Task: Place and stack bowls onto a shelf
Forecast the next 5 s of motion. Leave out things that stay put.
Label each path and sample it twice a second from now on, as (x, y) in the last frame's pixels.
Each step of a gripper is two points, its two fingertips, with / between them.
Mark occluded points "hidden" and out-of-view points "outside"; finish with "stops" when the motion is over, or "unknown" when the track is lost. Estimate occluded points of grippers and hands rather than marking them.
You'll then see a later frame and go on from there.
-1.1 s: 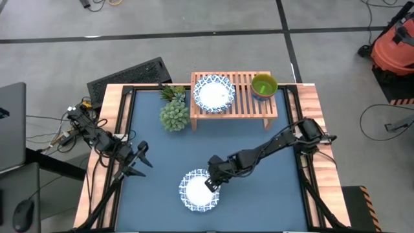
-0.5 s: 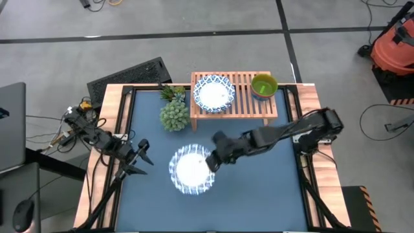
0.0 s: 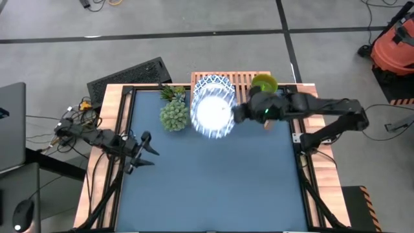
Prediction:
blue and white patterned bowl: (213, 113) (215, 96) (215, 89) (214, 92) stops
robot's left gripper: (159, 156)/(154, 164) (162, 146)/(159, 154) (162, 146)/(159, 155) (162, 146)/(159, 155) (162, 146)/(159, 154) (163, 141)/(161, 149) stops
robot's right gripper: (231, 112)/(232, 112) (235, 87)/(236, 87) (229, 89)/(229, 89) (228, 84)/(232, 84) (239, 78)/(243, 76) (255, 111)/(255, 103) (261, 123)/(261, 117) (259, 134)/(258, 129) stops

